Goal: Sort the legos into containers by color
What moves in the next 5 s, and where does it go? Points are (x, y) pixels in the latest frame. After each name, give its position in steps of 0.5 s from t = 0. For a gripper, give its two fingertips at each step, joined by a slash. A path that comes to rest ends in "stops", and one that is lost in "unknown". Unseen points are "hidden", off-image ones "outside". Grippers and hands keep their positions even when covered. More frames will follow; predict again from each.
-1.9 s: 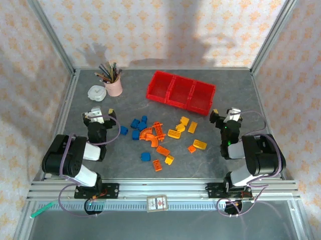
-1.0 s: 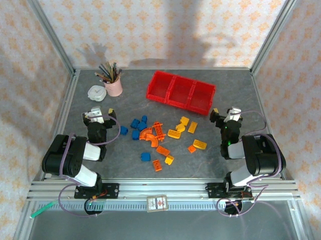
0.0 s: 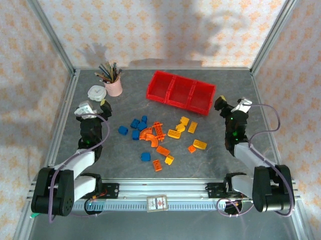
blue lego brick: (123, 130) (123, 130) (123, 130) (123, 130) (124, 131) (125, 131) (125, 132) (130, 122) (142, 101) hidden (159, 91)
robot's left gripper: (85, 107)/(102, 100) (94, 114)/(105, 103) (112, 131)/(126, 122) (115, 134)/(129, 128) (117, 132)/(127, 126) (119, 130)/(126, 125) (120, 130)/(126, 126) (122, 128)/(126, 125) (137, 95)/(142, 93) (151, 83)/(156, 82) (153, 78)/(162, 77)
robot's right gripper: (223, 97)/(238, 105) (209, 105)/(223, 113) (177, 115)/(192, 119) (159, 123)/(176, 123) (158, 122)/(175, 122) (158, 122)/(174, 122) (158, 123)/(175, 122) (159, 120)/(176, 120) (175, 105)/(191, 109) (182, 98)/(198, 104) (181, 94)/(197, 99)

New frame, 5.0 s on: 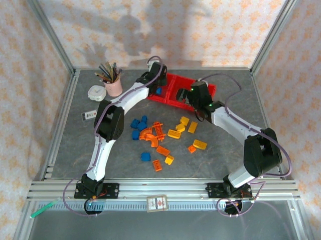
blue lego brick: (136, 135) (136, 135) (136, 135) (135, 136) (134, 134) (133, 131) hidden hidden (164, 90) stops
robot's left gripper: (153, 78)/(162, 77) (137, 95)/(148, 93) (128, 128)/(141, 126) (128, 135)/(138, 134) (131, 134)/(136, 134) (135, 114)/(140, 113) (154, 87)/(158, 87) (159, 82)/(166, 81) (154, 85)/(164, 84) (134, 111)/(146, 109) (134, 123)/(147, 117)
robot's right gripper: (181, 94)/(197, 99) (169, 107)/(185, 109) (160, 119)/(176, 120) (160, 121)/(176, 122) (159, 122)/(176, 123) (170, 111)/(186, 114) (184, 99)/(200, 105) (185, 96)/(200, 102) (182, 96)/(198, 101) (169, 112)/(185, 114) (168, 117)/(184, 119)

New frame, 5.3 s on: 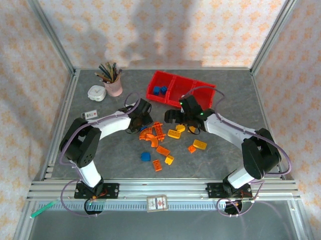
blue lego brick: (142, 127) (143, 127) (143, 125) (143, 119) hidden hidden hidden (151, 91) stops
robot's left gripper: (136, 126)/(147, 120) (138, 125)/(147, 121) (140, 124)/(146, 121) (141, 108)/(148, 106) (152, 86)/(159, 84) (155, 78)/(165, 76) (143, 93)/(154, 91) (128, 122)/(141, 120) (123, 128)/(136, 126) (125, 122)/(137, 120) (128, 118)/(137, 117)
robot's right gripper: (168, 117)/(184, 119) (168, 118)/(184, 119) (168, 117)/(184, 119) (179, 105)/(195, 110) (186, 99)/(201, 105) (186, 94)/(201, 100) (181, 100)/(197, 105) (166, 117)/(182, 119) (164, 121)/(180, 123) stops

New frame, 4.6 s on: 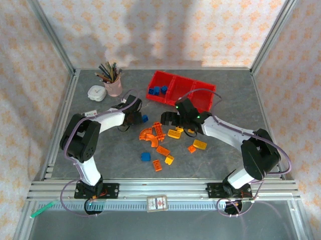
blue lego brick: hidden hidden (133, 120) hidden hidden hidden hidden (160, 85) stops
robot's left gripper: (125, 120)/(137, 119) (128, 118)/(136, 117) (129, 118)/(134, 117) (136, 100)/(141, 99) (155, 83)/(160, 82) (157, 76)/(166, 75) (143, 89)/(155, 88) (134, 118)/(147, 117) (139, 118)/(149, 117) (140, 116)/(149, 115) (141, 116)/(148, 115)
robot's right gripper: (164, 119)/(180, 121) (164, 119)/(180, 121) (163, 116)/(179, 118) (174, 108)/(189, 112) (180, 103)/(196, 108) (180, 98)/(196, 103) (180, 103)/(196, 107) (176, 116)/(192, 119) stops

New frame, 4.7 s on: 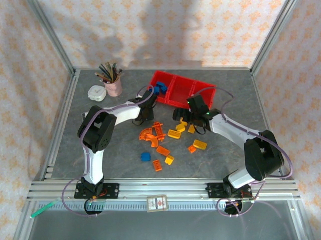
robot's left gripper: (140, 116)/(148, 115) (142, 116)/(147, 115) (144, 109)/(150, 108) (150, 93)/(155, 92) (151, 86)/(156, 85) (154, 85)/(163, 82) (145, 97)/(156, 94) (138, 147)/(152, 144) (139, 155)/(151, 153) (142, 151)/(150, 150) (151, 110)/(158, 108)
robot's right gripper: (177, 115)/(193, 118) (177, 115)/(193, 118) (181, 112)/(197, 116) (182, 111)/(198, 115) (182, 109)/(198, 113) (182, 107)/(198, 111) (179, 110)/(195, 113) (179, 132)/(195, 134) (177, 131)/(193, 133) (176, 131)/(192, 132) (183, 113)/(199, 117)

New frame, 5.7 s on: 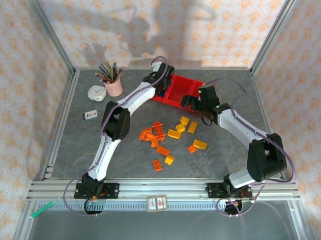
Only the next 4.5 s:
orange lego chassis piece: (159, 131) (159, 131) (159, 131) (159, 131) (159, 131) (161, 126) (166, 115) (171, 107) (177, 98) (181, 94)
robot's left gripper: (156, 80)/(164, 78) (153, 79)/(165, 76) (131, 104)/(148, 100) (119, 123)/(136, 118) (116, 130)/(133, 124) (116, 130)/(133, 124) (122, 126)/(138, 121) (130, 118)/(146, 113) (130, 116)/(146, 111) (136, 130)/(151, 126)
robot's right gripper: (185, 102)/(201, 106) (181, 108)/(198, 111) (164, 123)/(179, 120) (155, 129)/(167, 125) (155, 131)/(163, 128) (156, 130)/(161, 128) (168, 99)/(173, 98) (177, 84)/(183, 84) (177, 88)/(187, 89) (182, 119)/(194, 119)

